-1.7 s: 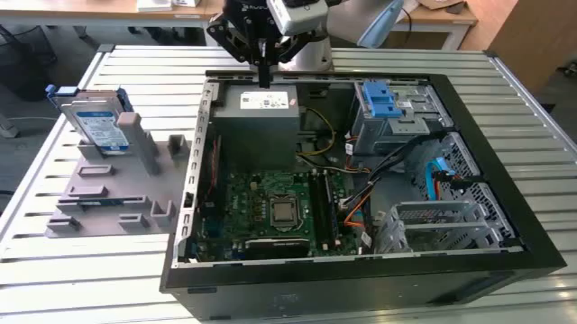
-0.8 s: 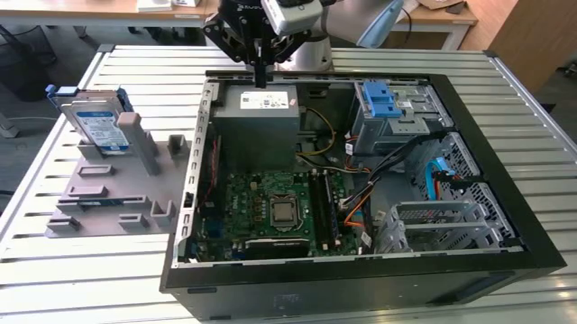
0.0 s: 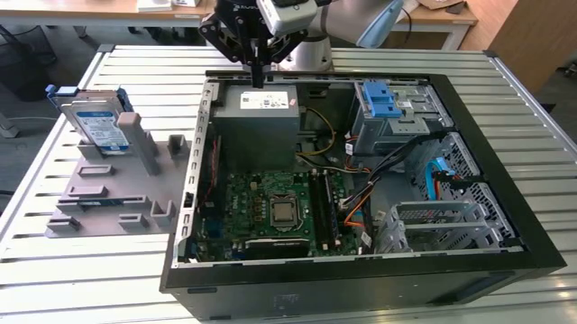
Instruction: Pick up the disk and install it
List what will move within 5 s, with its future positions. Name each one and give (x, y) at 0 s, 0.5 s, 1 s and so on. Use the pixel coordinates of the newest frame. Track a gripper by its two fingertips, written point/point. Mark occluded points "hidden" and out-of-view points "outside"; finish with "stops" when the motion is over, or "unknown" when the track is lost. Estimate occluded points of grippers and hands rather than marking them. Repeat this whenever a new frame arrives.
black robot gripper: (255, 87)/(261, 87) (254, 87)/(259, 87) (252, 87)/(258, 87) (251, 87)/(256, 87) (249, 87)/(254, 87) (247, 87)/(253, 87) (246, 87)/(251, 87) (243, 86)/(249, 86) (241, 86)/(246, 86) (238, 85)/(243, 85) (234, 84)/(239, 84)

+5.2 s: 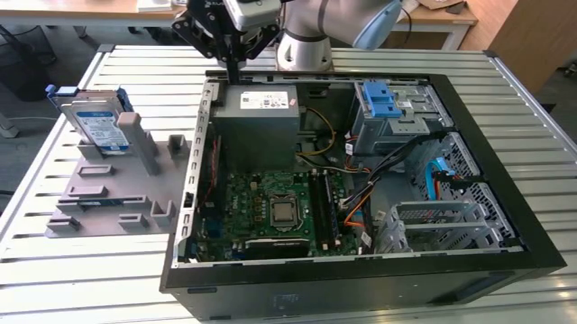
black robot gripper: (232, 84)/(237, 84) (227, 84)/(233, 84) (223, 84)/(228, 84) (220, 83)/(225, 83) (217, 83)/(222, 83) (214, 83)/(219, 83) (212, 83)/(217, 83) (209, 83)/(215, 83) (207, 84)/(212, 84) stops

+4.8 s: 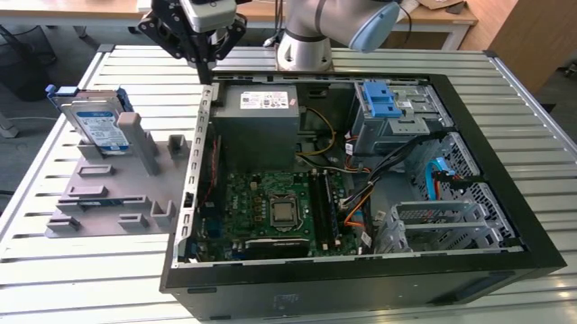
black robot gripper: (203, 84)/(208, 84) (202, 84)/(207, 84) (201, 84)/(206, 84) (199, 84)/(205, 84) (198, 84)/(204, 84) (197, 84)/(203, 84) (197, 84)/(202, 84) (195, 84)/(201, 84) stops

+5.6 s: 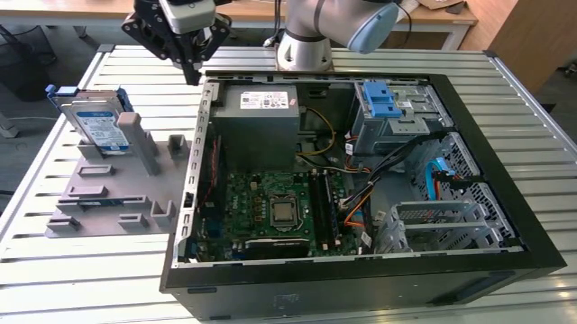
black robot gripper: (189, 85)/(195, 85) (189, 85)/(195, 85) (189, 85)/(195, 85) (187, 84)/(192, 84) (182, 84)/(188, 84) (178, 83)/(183, 83) (173, 83)/(179, 83) (169, 82)/(175, 82) (165, 81)/(171, 81) (161, 80)/(167, 80) (156, 80)/(162, 80)

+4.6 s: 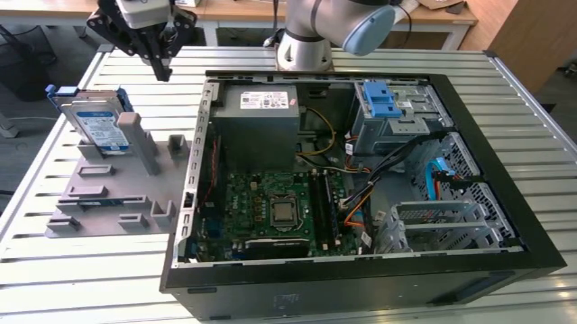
black robot gripper: (160, 80)/(166, 80) (155, 80)/(161, 80) (151, 80)/(156, 80) (146, 80)/(151, 80) (143, 80)/(149, 80) (141, 80)/(146, 80) (136, 80)/(141, 80) (131, 79)/(136, 79) (126, 79)/(131, 79) (120, 78)/(125, 78) (113, 78)/(119, 78)

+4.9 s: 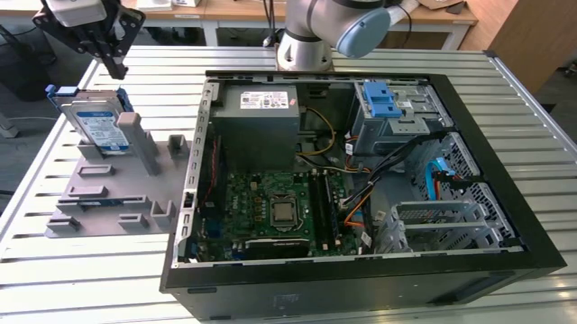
black robot gripper: (114, 78)/(120, 78) (109, 78)/(114, 78) (103, 78)/(109, 78) (98, 78)/(104, 78) (94, 79)/(100, 79) (91, 80)/(96, 80) (88, 79)/(94, 79) (84, 79)/(90, 79) (80, 80)/(85, 80) (75, 80)/(80, 80) (70, 80)/(75, 80)

